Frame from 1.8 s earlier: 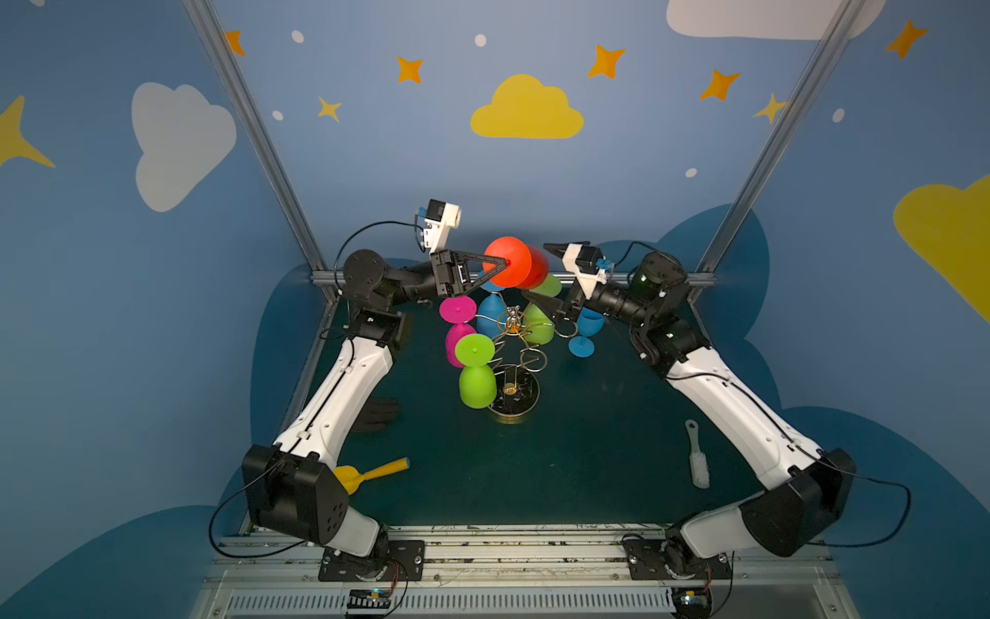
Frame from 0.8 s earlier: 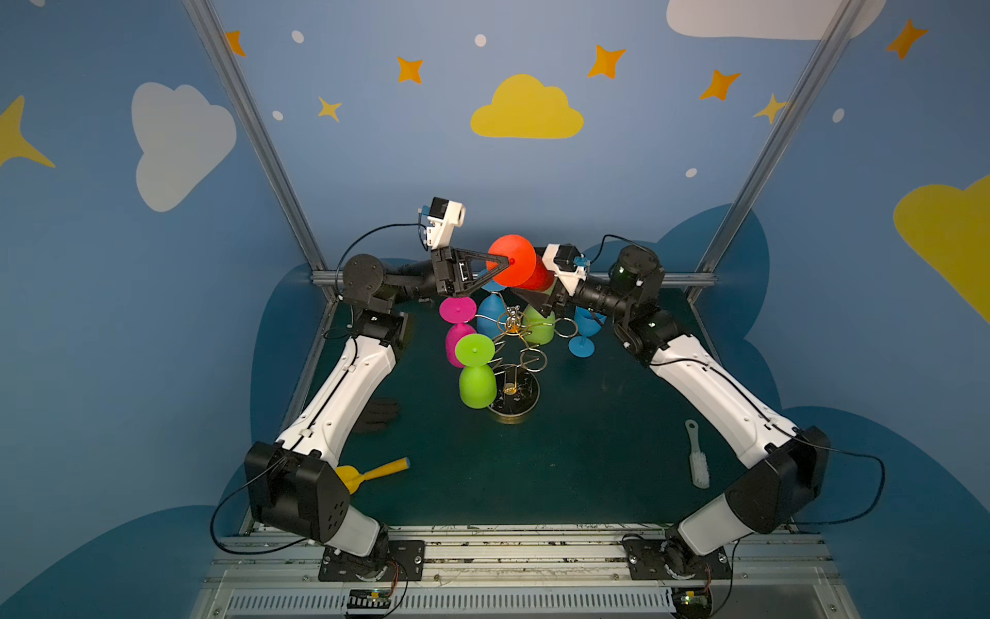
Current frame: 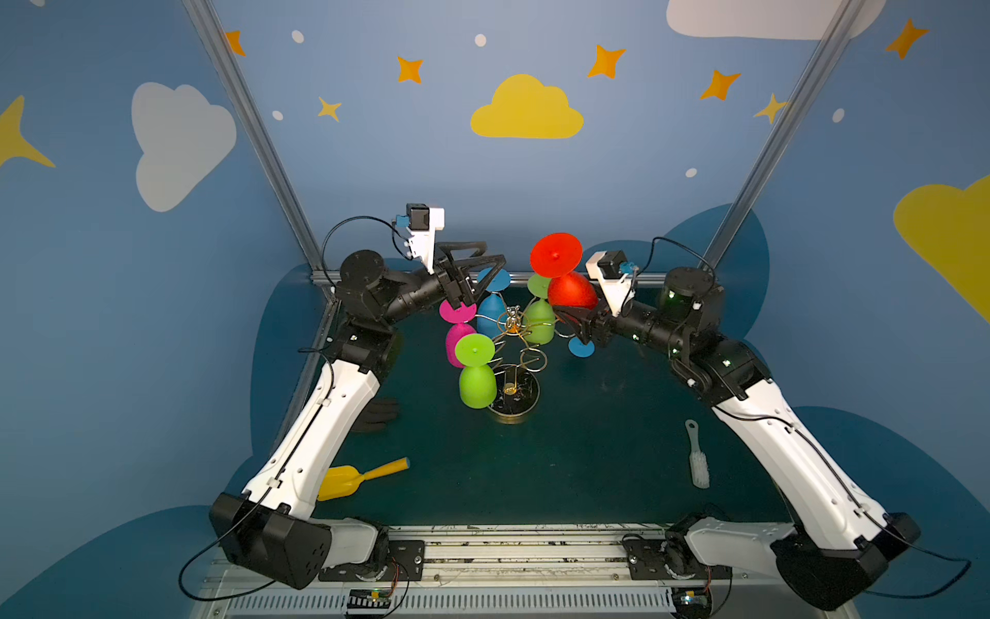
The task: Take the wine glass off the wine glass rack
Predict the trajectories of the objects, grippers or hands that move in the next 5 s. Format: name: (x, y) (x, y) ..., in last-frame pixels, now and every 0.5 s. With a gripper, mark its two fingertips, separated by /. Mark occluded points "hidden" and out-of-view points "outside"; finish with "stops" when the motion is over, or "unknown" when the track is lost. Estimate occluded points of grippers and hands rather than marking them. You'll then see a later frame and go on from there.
red wine glass: (566, 275) (564, 283) (562, 290) (557, 295) (553, 298) (551, 299) (558, 299) (556, 295) (543, 289) stops
left gripper: (486, 245)/(506, 258) (501, 248)/(519, 269) (515, 251)/(532, 279) (523, 255)/(538, 280) (524, 260)/(537, 279) (524, 263)/(528, 270) (517, 264)/(521, 269) (506, 266)/(510, 270) (494, 269)/(499, 273) (495, 270)/(500, 274) (487, 266)/(504, 278)
right gripper: (575, 275)/(554, 311) (574, 285)/(553, 315) (573, 295)/(551, 319) (568, 303)/(547, 322) (563, 308)/(543, 326) (563, 308)/(543, 325) (579, 299)/(555, 319) (601, 293)/(574, 315) (615, 290)/(591, 309) (588, 288)/(574, 295) (584, 284)/(575, 289)

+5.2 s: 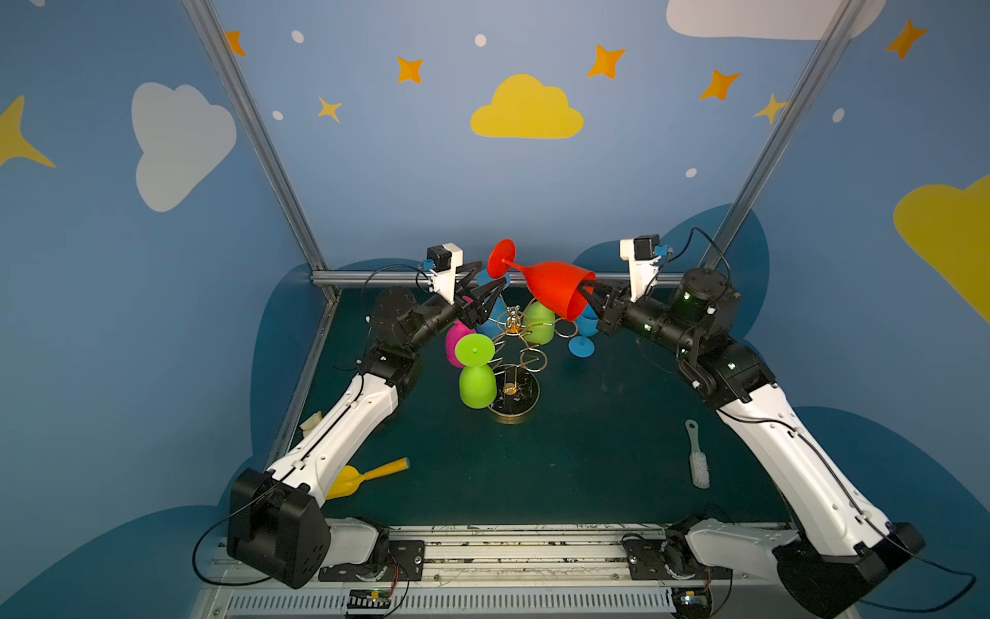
red wine glass: (552, 285) (615, 304) (651, 342) (642, 339) (630, 330) stops
left gripper: (481, 265)/(507, 280) (421, 282)/(454, 286) (384, 315)/(407, 300) (377, 317)/(394, 299) (371, 317)/(386, 298) (369, 316)/(385, 297) (369, 316)/(384, 297) (361, 314)/(377, 297) (338, 311)/(356, 298) (363, 321)/(382, 308) (406, 340)/(421, 339)
right gripper: (586, 282)/(579, 288) (649, 308)/(642, 313) (679, 344)/(673, 349) (657, 327)/(651, 333) (643, 313)/(637, 319) (639, 305)/(634, 313) (644, 291)/(641, 303) (648, 278)/(646, 292) (644, 276)/(642, 288) (628, 300)/(631, 319) (636, 308)/(641, 327)

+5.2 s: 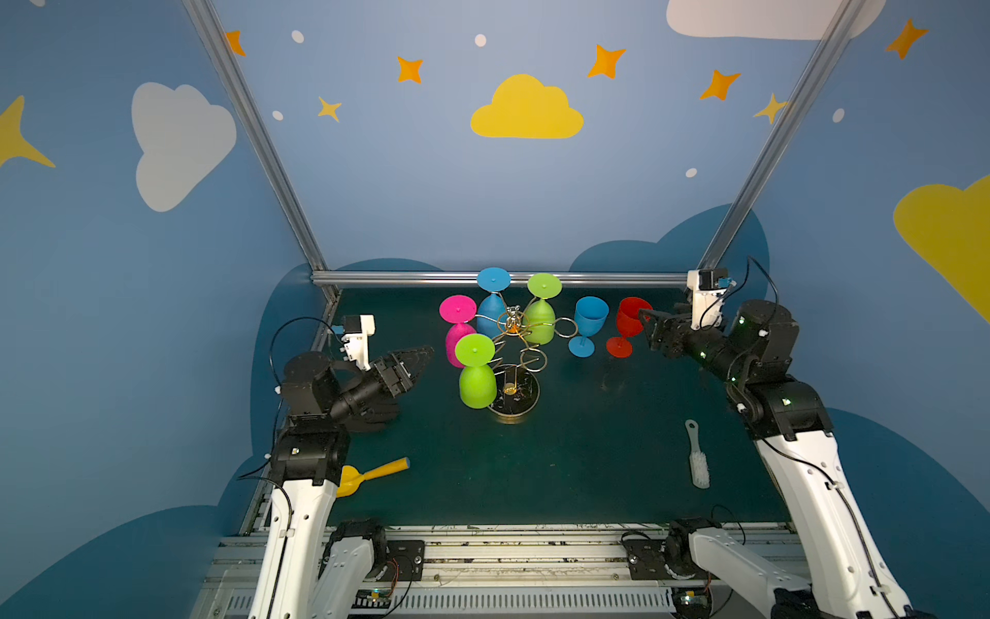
green wine glass: (476, 373) (476, 373) (476, 373) (474, 370) (472, 367) (469, 362) (470, 357) (471, 351) stops
left gripper: (424, 348)/(436, 351) (452, 356)/(459, 362) (467, 354)/(469, 361) (465, 352)/(466, 358) (463, 350)/(463, 356) (461, 348)/(461, 355) (460, 344)/(460, 350) (463, 335)/(463, 341) (467, 330)/(467, 336) stops

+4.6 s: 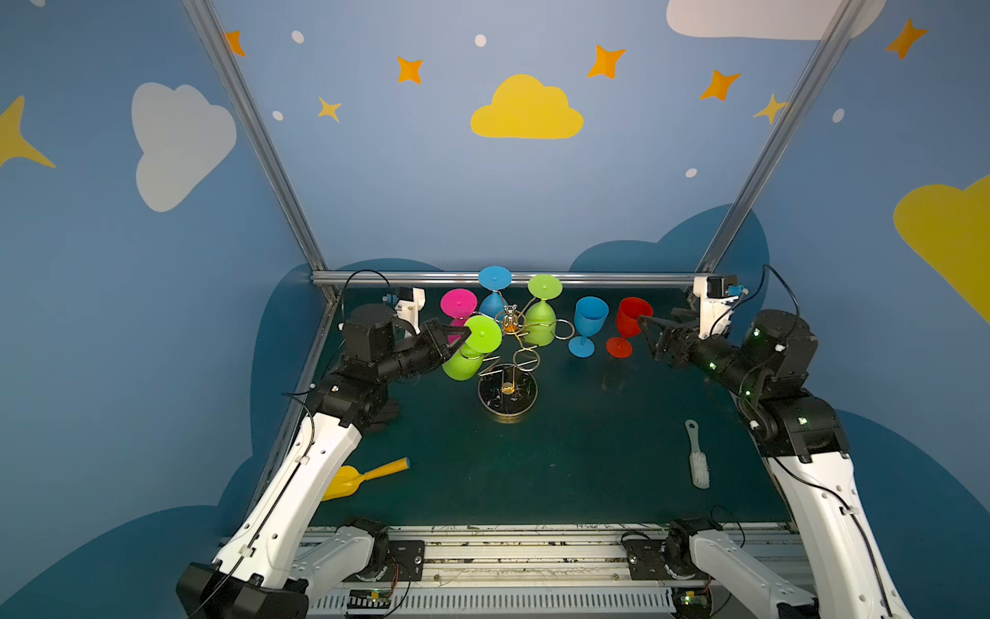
green wine glass: (472, 348) (470, 345) (467, 342) (441, 347) (403, 336) (402, 301) (434, 283) (471, 279) (509, 275) stops
left gripper: (469, 328)/(469, 334) (470, 325)/(470, 331) (468, 323)/(468, 329) (441, 328)/(441, 335) (396, 321)/(396, 327) (386, 289)/(386, 296) (413, 270)/(413, 276) (449, 262)/(448, 269) (486, 255)/(484, 262) (492, 252)/(490, 258) (493, 249)/(493, 255)
right gripper: (639, 317)/(650, 342) (641, 317)/(651, 343) (642, 317)/(651, 344) (642, 318)/(651, 344) (639, 317)/(648, 342) (637, 300)/(626, 321) (614, 282)/(591, 306) (575, 269)/(555, 302) (537, 257)/(520, 299) (531, 269)/(504, 303) (533, 270)/(503, 303)

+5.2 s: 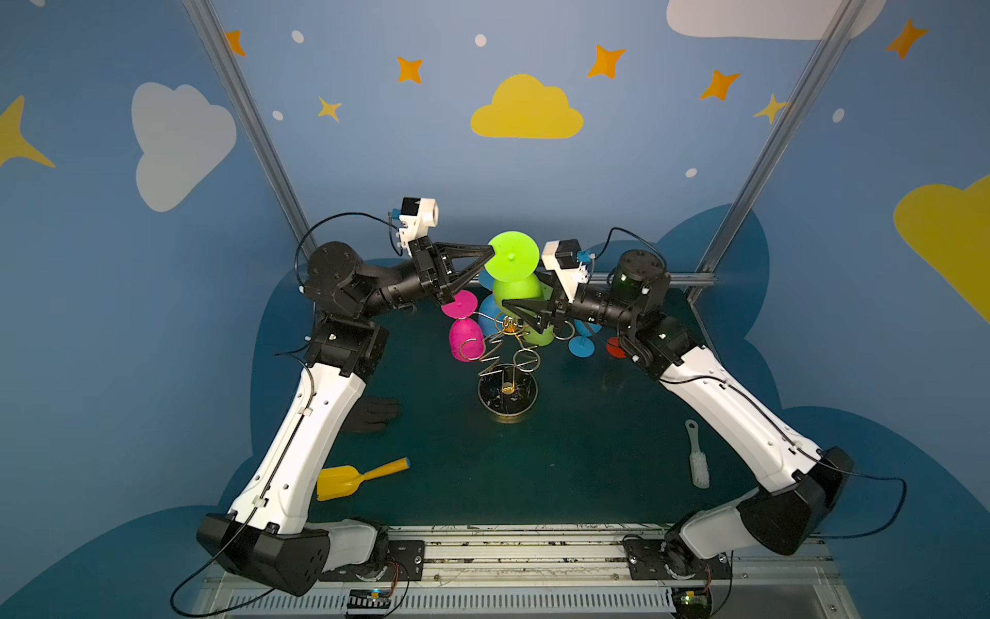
green wine glass: (515, 274) (549, 292) (574, 304) (568, 313) (563, 316) (562, 318) (560, 317) (554, 305) (554, 303) (554, 303) (607, 291)
left gripper: (493, 248)/(493, 254) (495, 253)/(502, 266) (503, 265)/(516, 281) (526, 269)/(538, 300) (526, 273)/(537, 298) (522, 276)/(528, 286) (510, 286)/(515, 291) (499, 290)/(503, 294) (497, 290)/(502, 295) (498, 292)/(503, 297) (477, 288)/(495, 295)
right gripper: (534, 271)/(503, 303) (562, 289)/(534, 316) (587, 305)/(560, 328) (582, 313)/(555, 333) (574, 315)/(548, 335) (575, 312)/(550, 331) (584, 300)/(557, 320) (631, 291)/(602, 316) (629, 293)/(604, 313) (600, 295)/(589, 305) (645, 287)/(637, 292)

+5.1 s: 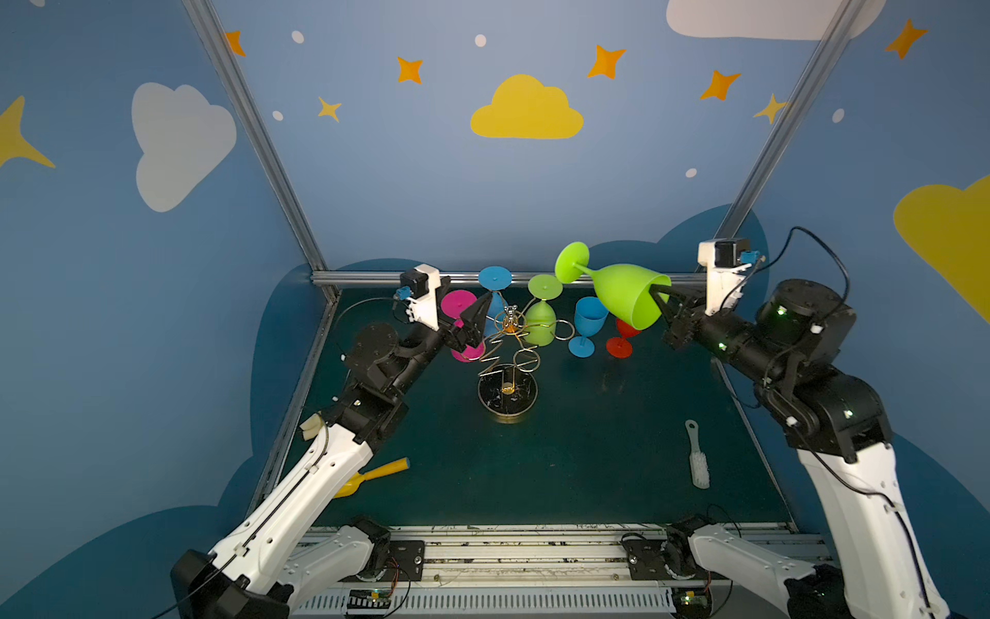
green wine glass: (620, 288) (650, 373) (651, 384) (668, 363) (672, 344) (665, 337) stops
left gripper: (472, 286)/(493, 294) (373, 308)/(390, 289) (369, 323)/(385, 305) (380, 335)/(396, 316) (381, 336)/(397, 317) (379, 336)/(395, 317) (378, 335)/(393, 316) (381, 319)/(394, 321) (389, 302)/(399, 323) (418, 298)/(424, 310) (444, 297)/(450, 306)
right gripper: (657, 285)/(650, 289) (684, 365)/(676, 371) (667, 368)/(661, 375) (683, 348)/(677, 354) (686, 329)/(679, 335) (679, 319)/(673, 325) (680, 307)/(675, 323) (683, 305)/(678, 322) (681, 306)/(675, 320) (661, 311)/(656, 322) (656, 316)/(651, 327)

